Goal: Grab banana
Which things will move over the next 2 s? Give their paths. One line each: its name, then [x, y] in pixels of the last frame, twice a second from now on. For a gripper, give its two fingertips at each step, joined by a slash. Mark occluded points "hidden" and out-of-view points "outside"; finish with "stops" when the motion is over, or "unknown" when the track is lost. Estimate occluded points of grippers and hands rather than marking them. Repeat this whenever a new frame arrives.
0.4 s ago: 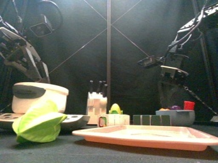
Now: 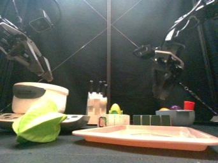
left gripper: [48, 81]/[52, 80] [56, 59]/[58, 56] [53, 63]/[56, 61] [51, 66]/[54, 63] [50, 67]/[54, 65]
right gripper: [158, 98]/[163, 99] [194, 98]/[199, 99] outside outside outside

